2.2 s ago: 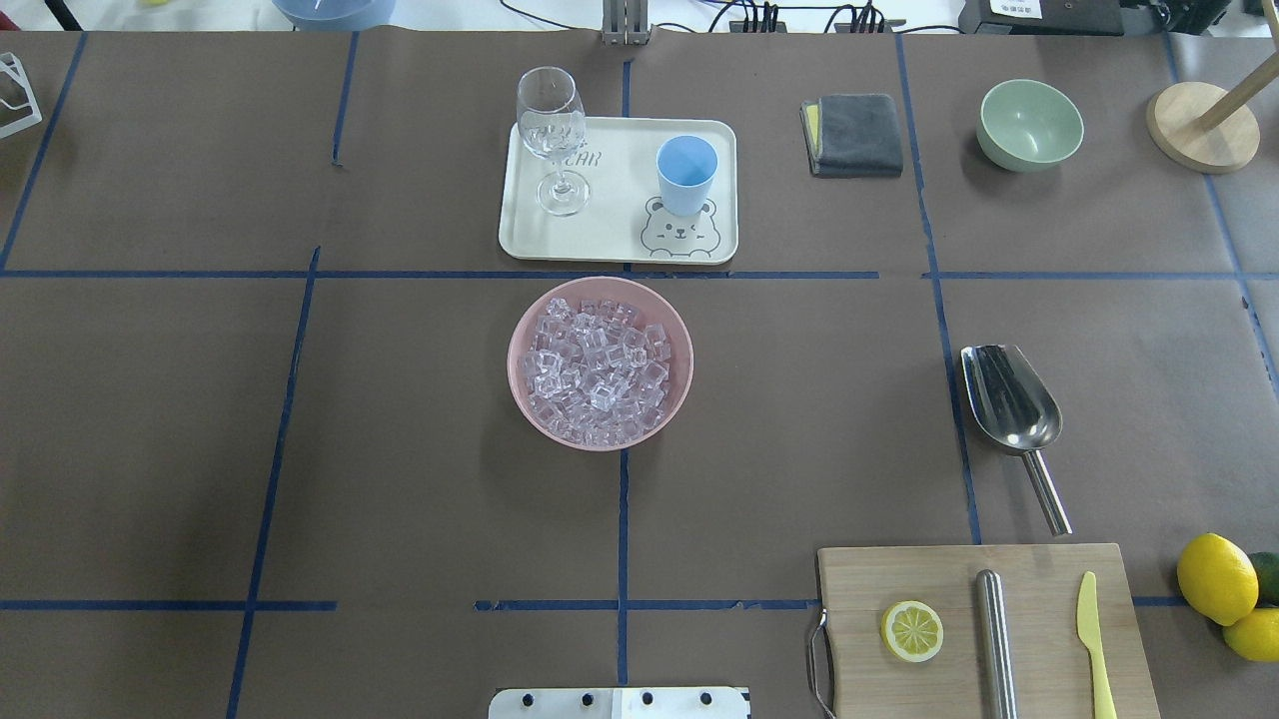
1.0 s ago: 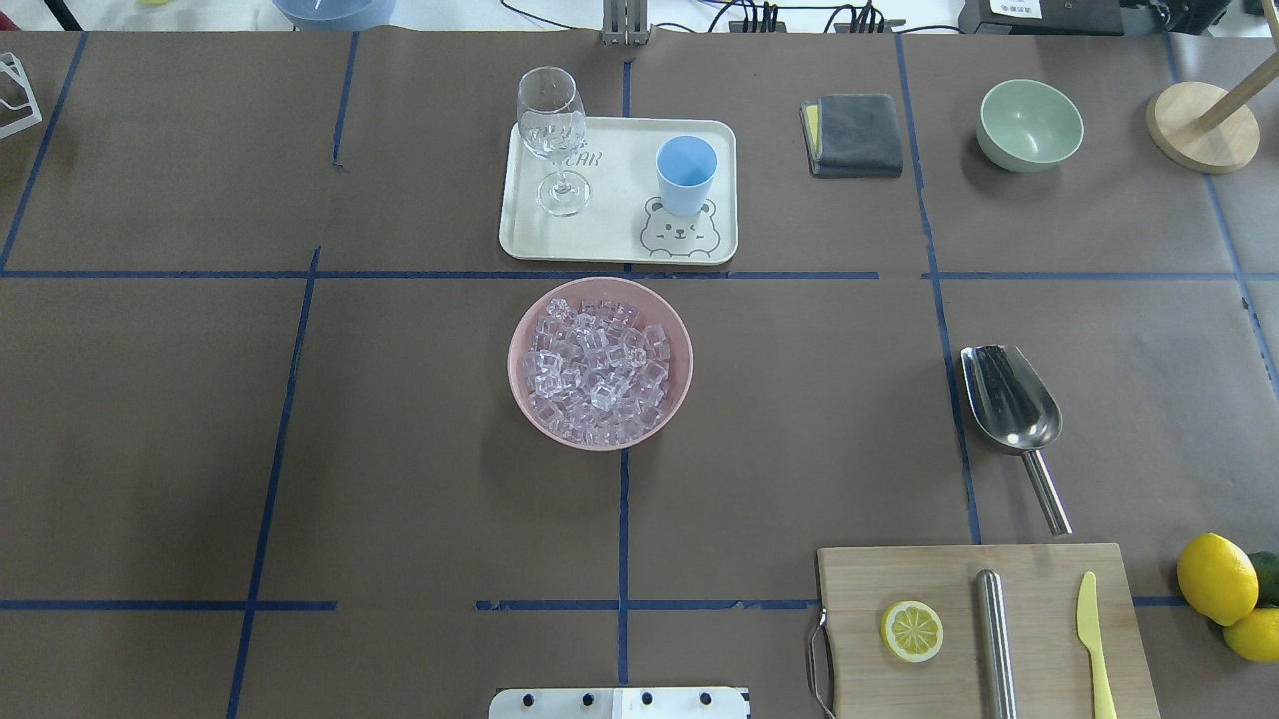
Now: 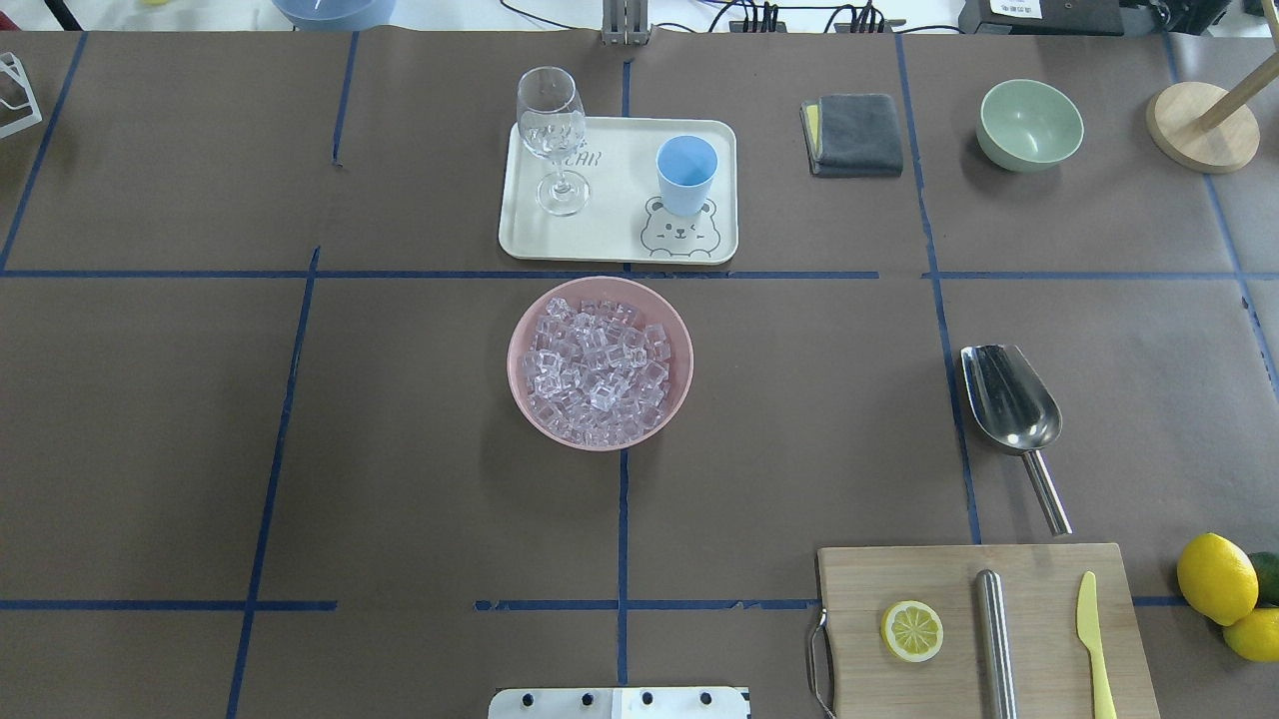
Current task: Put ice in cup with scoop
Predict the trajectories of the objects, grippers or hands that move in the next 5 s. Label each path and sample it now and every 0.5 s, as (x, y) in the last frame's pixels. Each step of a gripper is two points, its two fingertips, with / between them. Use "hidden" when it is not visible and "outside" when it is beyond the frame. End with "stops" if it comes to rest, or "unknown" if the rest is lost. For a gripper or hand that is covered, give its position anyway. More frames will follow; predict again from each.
robot's left gripper: outside (22, 149)/(63, 208) (237, 240)/(249, 310) (374, 297)/(375, 367) (457, 342)/(458, 413) (506, 348)/(507, 419) (512, 348)/(514, 418) stops
robot's right gripper: outside outside outside outside outside outside outside (1158, 335)/(1234, 328) (1061, 391)/(1137, 389) (1030, 472)/(1105, 464) (1025, 510)/(1100, 503)

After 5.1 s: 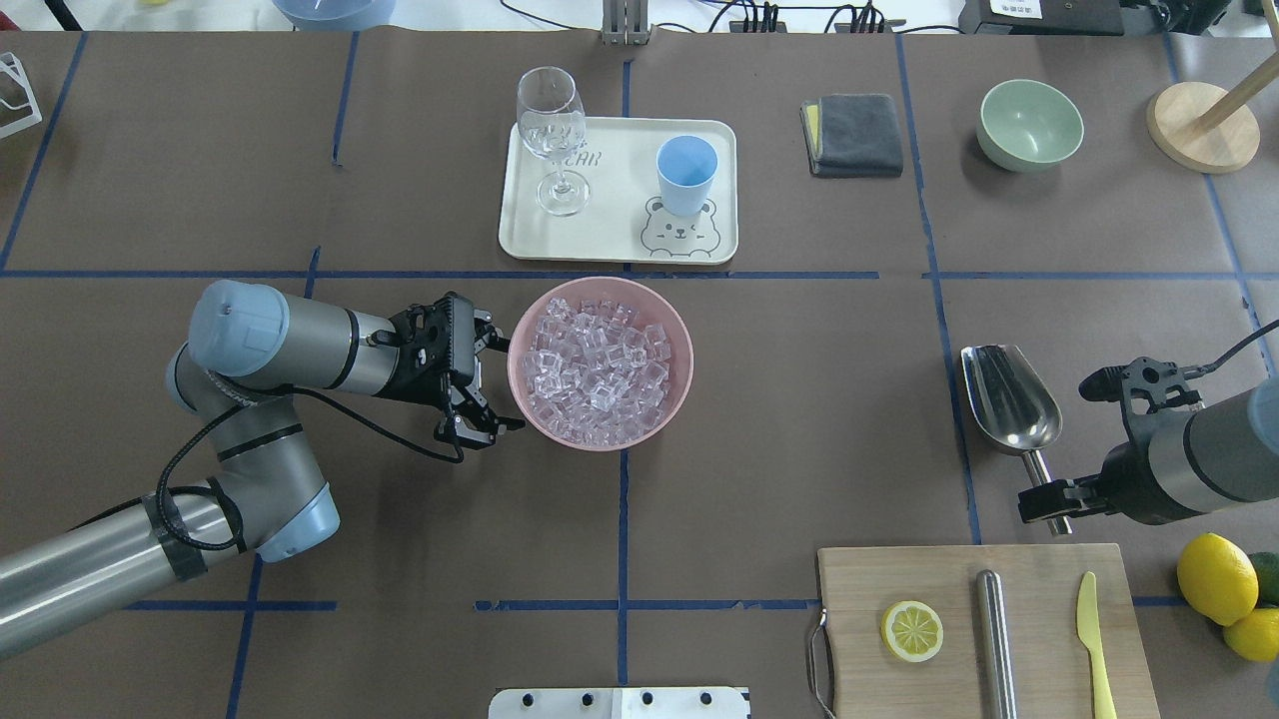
metal scoop: (1015, 413) (1016, 413) (1016, 412) (1017, 411) (1012, 388) (966, 379) (913, 367) (842, 359) (772, 369) (720, 382) hidden
robot's right gripper: (1024, 513)/(1099, 506) (1019, 518)/(1090, 511) (1013, 516)/(1065, 510) (1032, 512)/(1049, 510) (1029, 493)/(1045, 491) (1016, 474)/(1029, 465) (996, 451)/(1006, 438) (935, 437)/(947, 422) (881, 450)/(894, 432) (823, 436)/(835, 417) (803, 430)/(815, 410)

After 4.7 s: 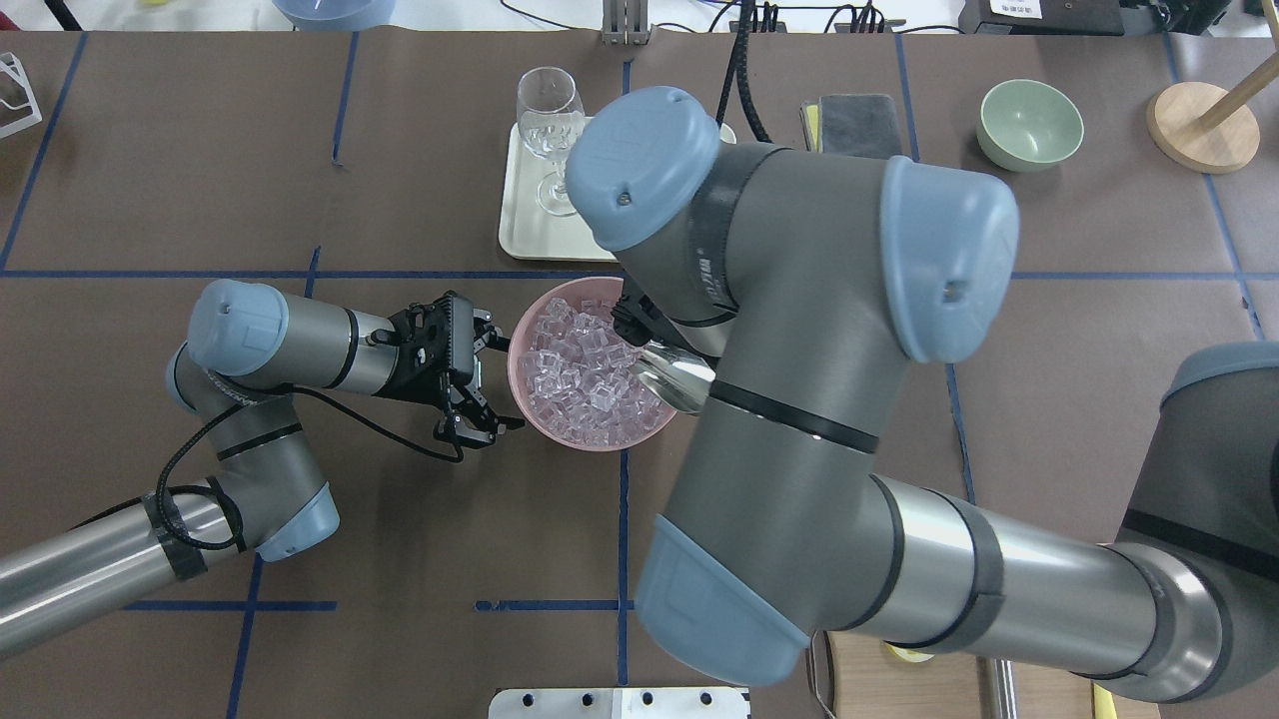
metal scoop: (705, 385) hidden hidden hidden hidden hidden hidden hidden (614, 389) (619, 380) (639, 337)
clear ice cube: (546, 364) (546, 364) hidden hidden hidden hidden hidden hidden (503, 358) (490, 371) (490, 372)
clear ice cube: (558, 312) (558, 312) hidden hidden hidden hidden hidden hidden (518, 305) stops
robot's right gripper: (809, 431)/(820, 412) (797, 428)/(809, 408) (778, 432)/(789, 412) (764, 436)/(775, 416) (729, 426)/(739, 408) (715, 431)/(725, 414) (702, 434)/(712, 417) (725, 442)/(734, 425) (720, 441)/(729, 426) (719, 444)/(730, 429) (720, 432)/(732, 417)

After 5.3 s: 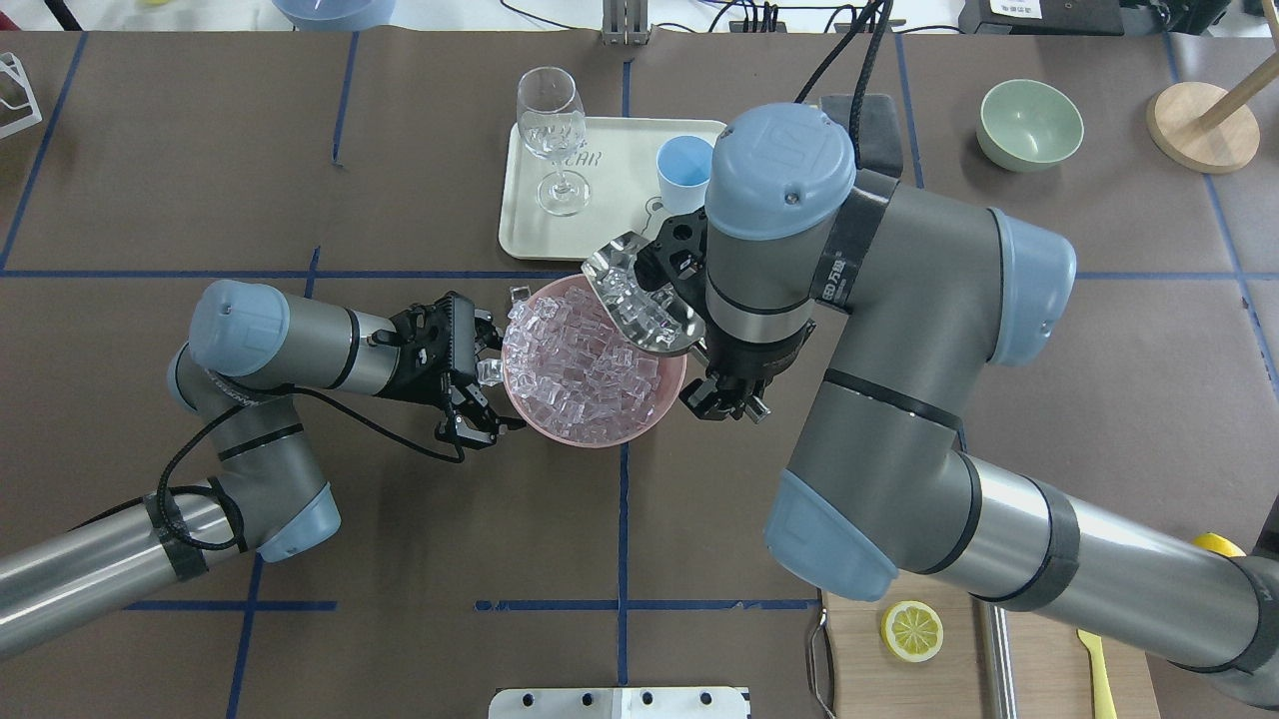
metal scoop: (653, 308) (687, 241) (697, 189) hidden hidden hidden hidden hidden hidden hidden hidden
robot's right gripper: (733, 411)/(748, 399) (753, 354)/(772, 346) (739, 288)/(758, 281) (754, 260)/(771, 250) (799, 247)/(815, 234) (842, 224)/(857, 209) (858, 209)/(872, 192) (861, 202)/(875, 186) (861, 199)/(875, 183) (860, 199)/(873, 182) (849, 199)/(864, 184)

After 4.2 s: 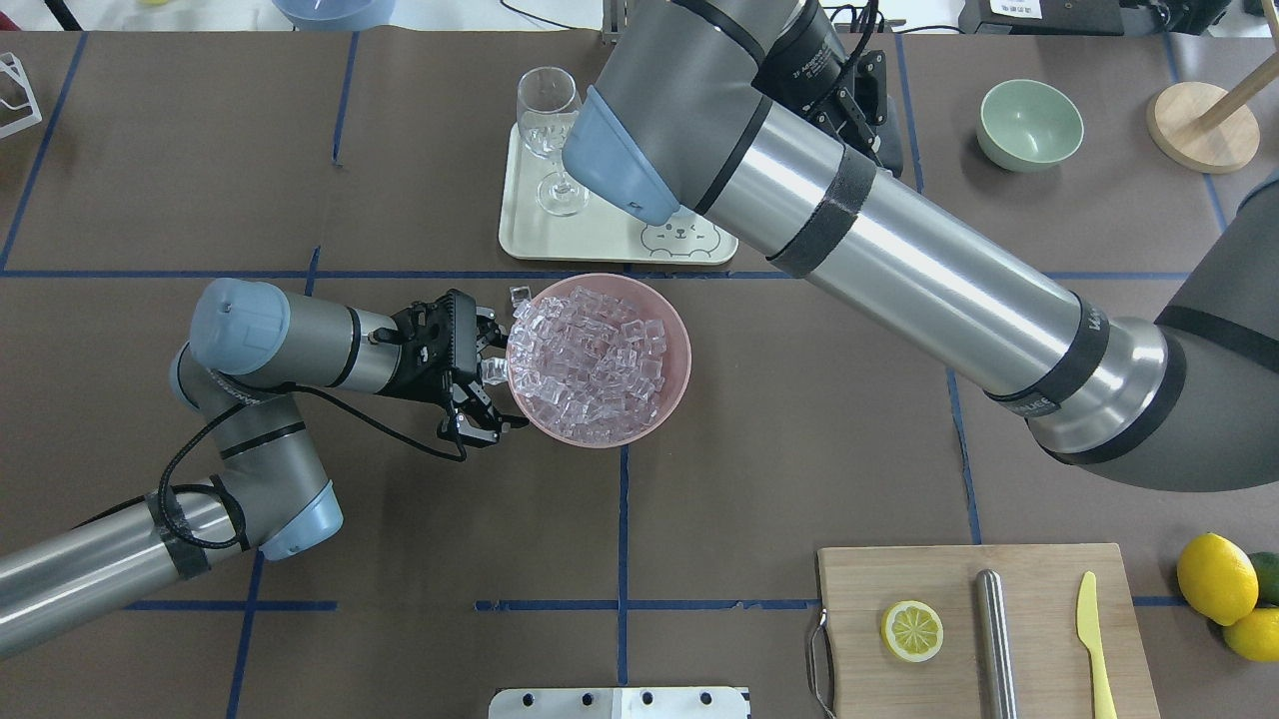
metal scoop: hidden hidden hidden hidden (952, 249) (1018, 329) (1033, 376) (1024, 392) (1011, 397) stops
robot's right gripper: (861, 199)/(875, 182) (855, 199)/(869, 183) (839, 206)/(856, 194) (886, 282)/(907, 276) (972, 370)/(994, 368) (1040, 445)/(1060, 443) (1050, 491)/(1069, 490) (1019, 501)/(1037, 501) (1013, 502)/(1031, 502) (997, 497)/(1039, 497) (988, 454)/(1067, 454)

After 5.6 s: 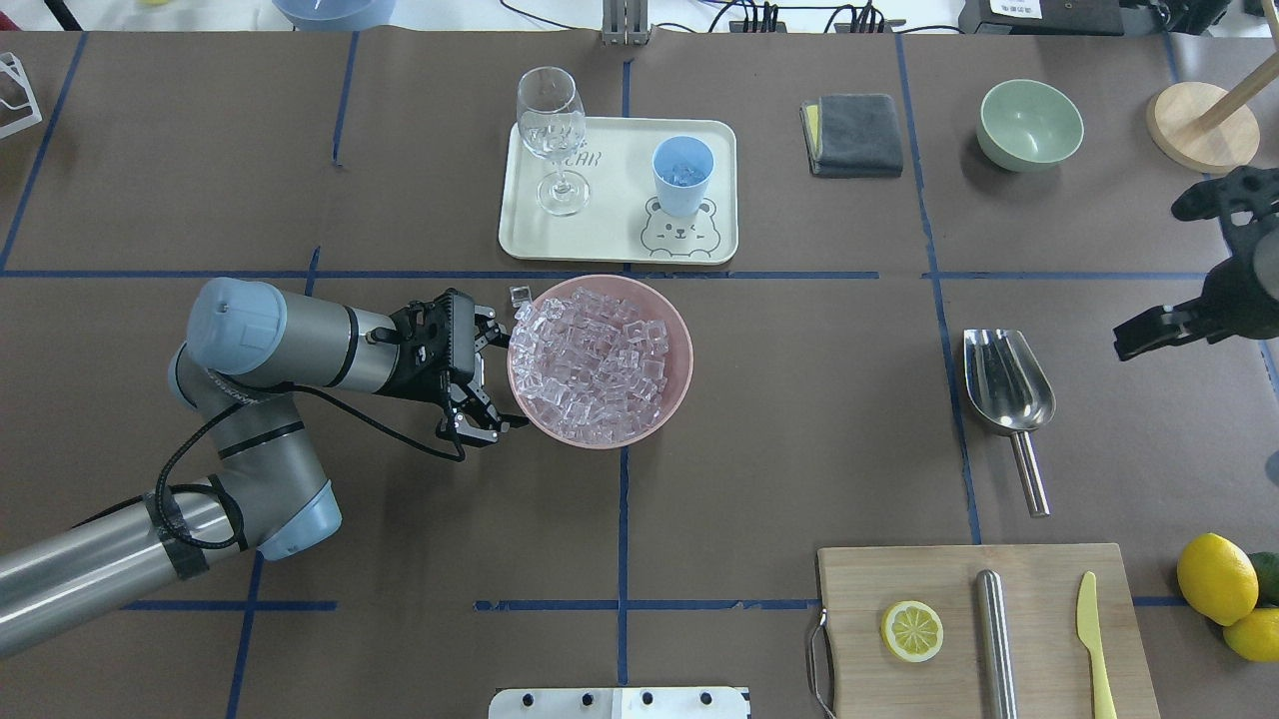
robot's left gripper: (524, 348)/(525, 419) (522, 347)/(523, 419) (501, 320)/(504, 391) (406, 231)/(419, 299) (260, 131)/(281, 200) (26, 53)/(60, 123) outside outside outside outside outside
robot's right gripper: (1128, 350)/(1210, 334) outside outside outside outside outside outside outside stops

